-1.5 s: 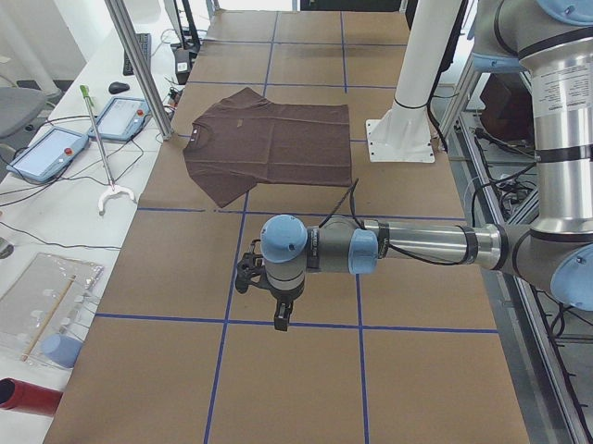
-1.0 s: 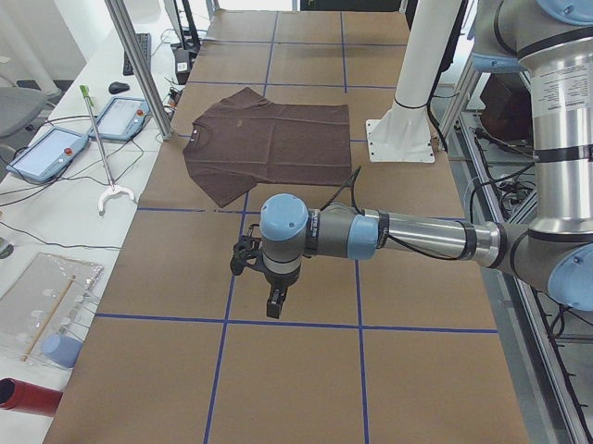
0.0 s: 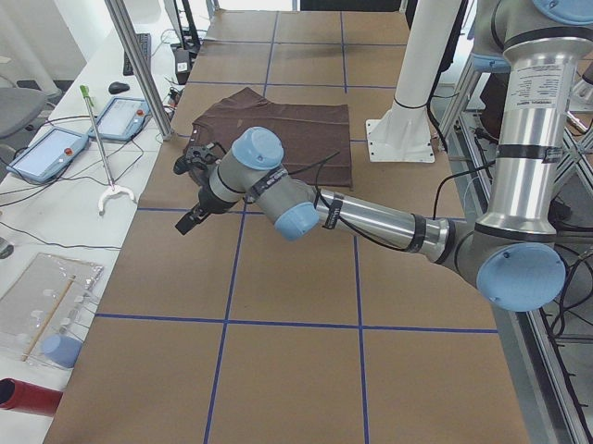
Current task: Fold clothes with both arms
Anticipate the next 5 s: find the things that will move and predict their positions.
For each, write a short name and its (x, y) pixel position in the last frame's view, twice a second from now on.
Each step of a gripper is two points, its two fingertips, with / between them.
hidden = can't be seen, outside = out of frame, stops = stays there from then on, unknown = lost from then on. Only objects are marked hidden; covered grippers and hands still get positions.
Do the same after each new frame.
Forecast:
robot's left gripper: (182, 230)/(208, 210) (188, 199)/(211, 180) (192, 195)/(214, 177) stops
robot's right gripper: outside (247, 14)/(248, 7) (234, 52)/(238, 47) (237, 81)/(240, 75) (241, 88)/(244, 83) (243, 90)/(246, 85) (244, 91)/(246, 86) (244, 90)/(246, 87) (243, 89)/(243, 89) (241, 88)/(241, 88) (240, 88)/(242, 83)

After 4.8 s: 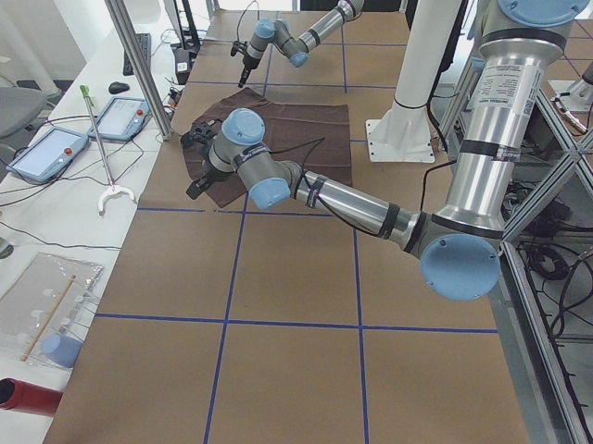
robot's left gripper: (194, 195)/(216, 178) (193, 194)/(215, 176) (192, 193)/(215, 175) (192, 192)/(215, 174) (192, 192)/(215, 175) (193, 193)/(215, 175) (193, 193)/(216, 176) (194, 193)/(216, 176) (194, 193)/(216, 176) (198, 181)/(217, 165) (204, 175)/(215, 155)
robot's right gripper: (240, 88)/(241, 85) (241, 89)/(243, 82) (243, 92)/(245, 85) (244, 93)/(246, 87) (245, 91)/(245, 90) (241, 91)/(241, 91) (233, 94)/(233, 94) (231, 100)/(231, 100) (230, 105)/(233, 101) (226, 92)/(232, 82) (231, 63)/(235, 55)

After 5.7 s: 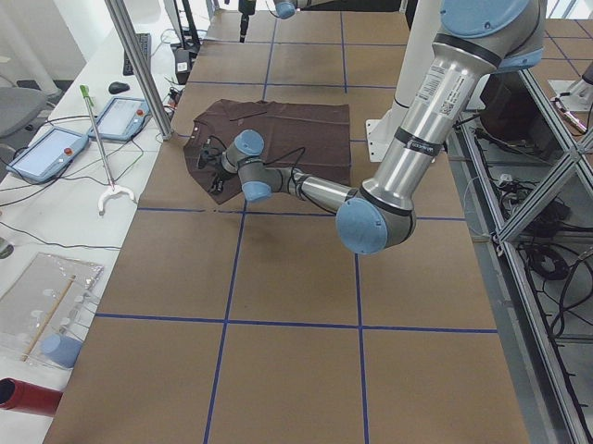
robot's left gripper: (210, 192)/(215, 175) (209, 200)/(213, 186) (211, 201)/(214, 188) (214, 202)/(217, 190) (214, 204)/(217, 192) (215, 205)/(218, 194) (216, 198)/(216, 198) (216, 200)/(217, 196) stops

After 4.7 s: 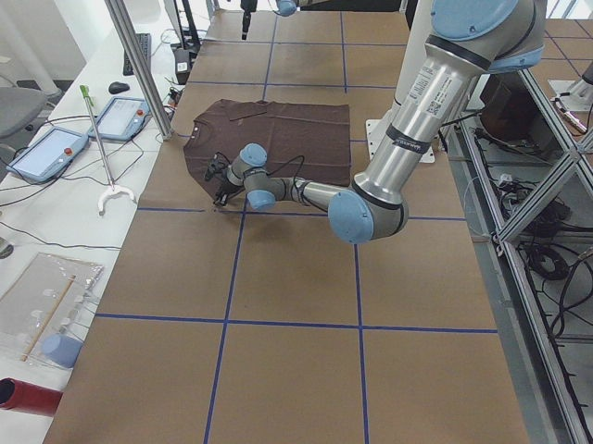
robot's left gripper: (215, 204)/(218, 197) (215, 205)/(218, 198) (216, 206)/(218, 198) (216, 205)/(218, 199) (218, 197)/(218, 196) (221, 170)/(221, 170) (230, 156)/(230, 155) (230, 155)/(231, 148) (243, 151)/(249, 134) (279, 153)/(285, 135) (319, 167)/(320, 151)
robot's right gripper: (243, 41)/(244, 34) (244, 41)/(245, 34) (244, 41)/(245, 34) (244, 41)/(245, 34) (244, 41)/(245, 34) (244, 41)/(245, 34) (243, 41)/(244, 34) (243, 43)/(245, 36) (262, 56)/(264, 49) (306, 73)/(309, 66) (335, 85)/(338, 78)

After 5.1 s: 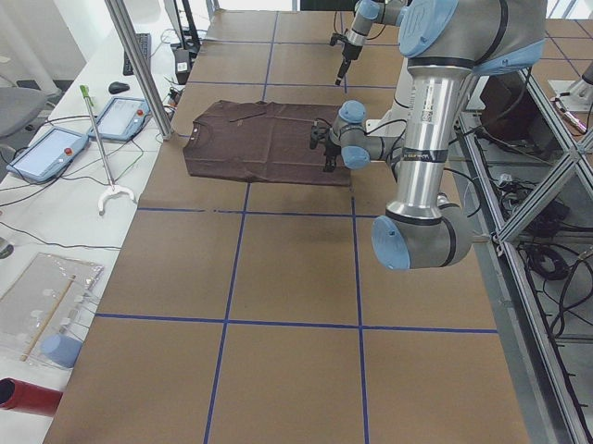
robot's left gripper: (326, 172)/(326, 157) (338, 182)/(338, 174) (343, 187)/(343, 179) (344, 188)/(344, 180) (345, 188)/(345, 181) (346, 182)/(346, 182) (346, 179)/(346, 178) (346, 175)/(346, 174) (343, 173)/(343, 173) stops
robot's right gripper: (337, 85)/(340, 79) (338, 86)/(341, 79) (338, 86)/(341, 79) (338, 86)/(341, 80) (338, 86)/(341, 79) (338, 86)/(341, 79) (339, 87)/(342, 81) (338, 97)/(341, 91) (338, 106)/(341, 99) (341, 107)/(344, 101) (345, 108)/(347, 103)

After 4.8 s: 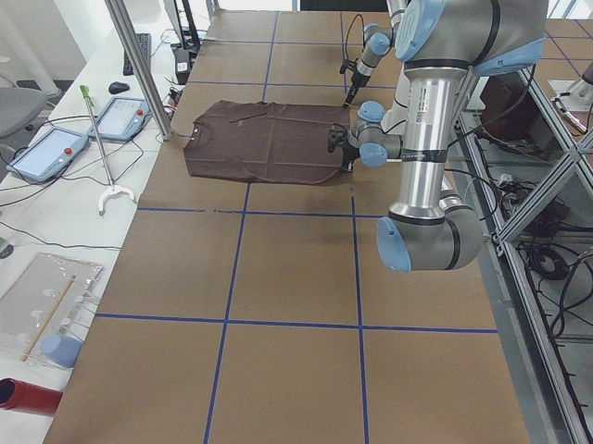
dark brown T-shirt: (267, 142) (267, 142) (267, 142) (271, 142) (279, 141) (287, 141) (282, 142) (277, 144) (272, 145) stops
robot's left gripper: (341, 172)/(341, 171) (341, 171)/(341, 171) (341, 171)/(341, 171) (343, 158)/(343, 158) (364, 124)/(364, 124) (338, 127)/(338, 126) (283, 141)/(284, 141) (256, 155)/(256, 154) (244, 167)/(244, 167) (242, 172)/(242, 172) (240, 172)/(242, 168)
robot's right gripper: (344, 108)/(346, 102) (345, 108)/(347, 105) (346, 106)/(346, 106) (347, 94)/(347, 94) (356, 62)/(356, 62) (342, 59)/(342, 58) (305, 65)/(305, 65) (278, 80)/(278, 79) (262, 91)/(262, 91) (259, 95)/(259, 95) (259, 97)/(261, 94)

